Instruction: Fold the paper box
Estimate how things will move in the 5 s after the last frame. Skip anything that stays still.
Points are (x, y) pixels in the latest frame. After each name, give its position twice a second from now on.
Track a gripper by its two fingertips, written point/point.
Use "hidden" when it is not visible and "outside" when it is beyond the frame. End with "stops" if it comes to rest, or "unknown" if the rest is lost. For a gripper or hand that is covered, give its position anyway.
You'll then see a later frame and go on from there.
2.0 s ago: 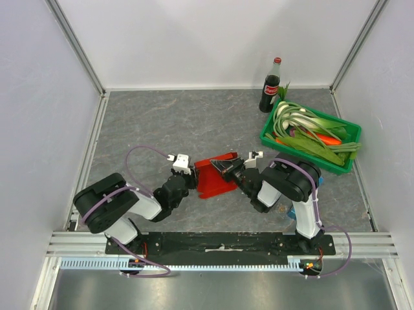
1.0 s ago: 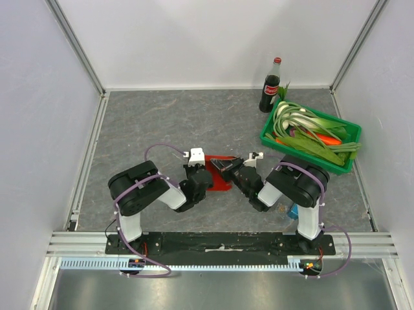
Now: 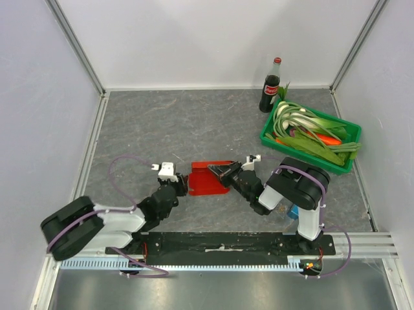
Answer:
red paper box: (211, 177) (209, 173) (208, 170) (209, 168) (209, 167) (209, 167) (208, 169) (207, 172) (206, 172) (204, 172) (202, 171)
robot's left gripper: (179, 174)/(186, 175) (178, 171)/(190, 170) (168, 163)/(179, 159) (180, 162)/(188, 160) (184, 172)/(193, 172) (184, 166)/(192, 166) (187, 163)/(189, 163) (188, 161)/(188, 161) (187, 159)/(187, 159) (184, 159)/(184, 159) (183, 159)/(183, 159)
robot's right gripper: (209, 167)/(209, 167) (208, 164)/(208, 164) (203, 148)/(216, 155) (220, 149)/(237, 144) (227, 148)/(243, 145) (229, 144)/(244, 141) (229, 144)/(245, 140) (234, 149)/(248, 144) (220, 159)/(232, 155) (212, 156)/(223, 155) (207, 160)/(216, 161)

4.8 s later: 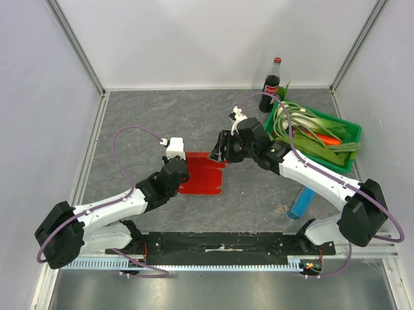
robot's left gripper: (184, 159)/(184, 159) (183, 159)/(183, 159) (181, 158)/(181, 158) (181, 158)/(181, 158) (180, 158)/(180, 158) (178, 158)/(178, 158) (176, 158)/(176, 158) (178, 158)/(178, 158) (176, 161)/(176, 161) stops
robot's right gripper: (209, 157)/(220, 157) (208, 158)/(215, 161) (216, 161)/(229, 162) (209, 153)/(218, 153) (207, 152)/(215, 153) (205, 153)/(211, 155) (205, 153)/(206, 154) (206, 149)/(206, 149) (208, 149)/(217, 152) (219, 158)/(223, 158) (216, 160)/(220, 160)

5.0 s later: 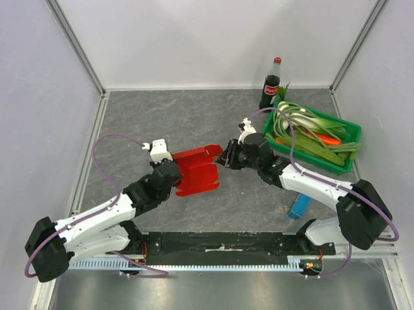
red paper box: (196, 170) (196, 170) (195, 172) (195, 174) (198, 174) (198, 177) (199, 180) (201, 181) (200, 182) (198, 185) (197, 185)
robot's left gripper: (175, 161)/(175, 161) (176, 161)/(176, 161) (175, 163)/(175, 163) (176, 163)/(176, 163) (179, 163)/(179, 163) (181, 164)/(181, 164) (181, 165)/(181, 165) (186, 167)/(186, 167) (184, 169)/(184, 169) stops
robot's right gripper: (216, 160)/(220, 160) (214, 158)/(214, 158) (206, 165)/(206, 165) (204, 166)/(212, 162) (226, 160)/(233, 152) (219, 163)/(221, 158) (217, 163)/(217, 163) (219, 166)/(219, 166) (213, 169)/(216, 168) (208, 178)/(214, 174) (208, 182)/(213, 174)

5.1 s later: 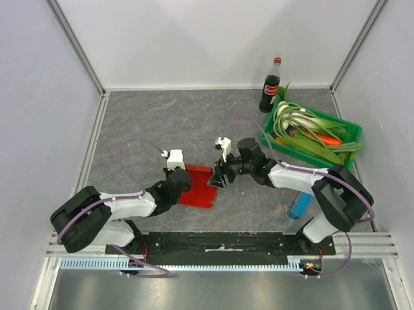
red paper box: (197, 185) (197, 185) (200, 183) (200, 182) (200, 183) (201, 182) (202, 180) (204, 178) stops
robot's right gripper: (207, 183)/(213, 174) (209, 182)/(211, 177) (212, 174)/(214, 172) (216, 169)/(220, 166) (217, 170)/(223, 164) (220, 178)/(228, 171) (215, 176)/(222, 168) (210, 168)/(217, 160) (210, 163)/(216, 158) (213, 169)/(223, 157) (232, 160)/(241, 155)

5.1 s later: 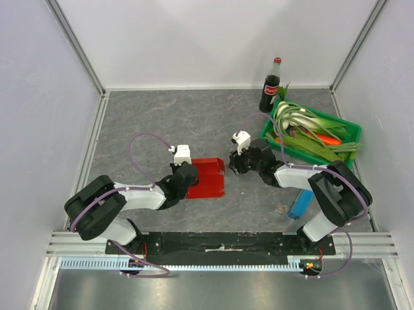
red paper box: (205, 177) (204, 177) (205, 175) (206, 174) (207, 172) (205, 172) (204, 173) (204, 172) (204, 170) stops
robot's left gripper: (188, 166)/(188, 166) (188, 166)/(188, 166) (188, 166)/(188, 166) (188, 166)/(188, 166) (188, 165)/(188, 165) (188, 164)/(188, 164) (190, 163)/(190, 163) (188, 165)/(192, 165) (172, 170)/(182, 168) (176, 169)/(185, 169) (181, 163)/(188, 163)
robot's right gripper: (228, 165)/(236, 159) (219, 171)/(225, 164) (215, 167)/(220, 161) (215, 162)/(218, 159) (216, 157)/(216, 157) (217, 157)/(217, 157) (219, 156)/(219, 156) (220, 157)/(220, 157) (221, 157)/(223, 157) (218, 156)/(218, 156) (217, 156)/(217, 156)

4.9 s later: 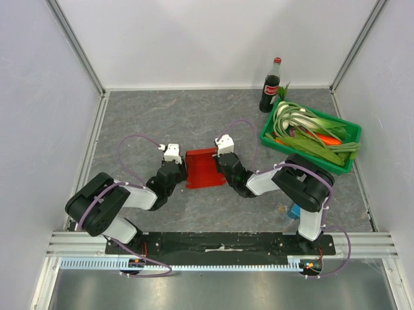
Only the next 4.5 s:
robot's left gripper: (181, 163)/(187, 164) (186, 156)/(188, 156) (185, 156)/(190, 156) (179, 163)/(190, 164) (175, 167)/(180, 167) (179, 165)/(185, 165) (182, 159)/(188, 159) (184, 151)/(184, 151) (184, 152)/(185, 151) (178, 164)/(191, 162)

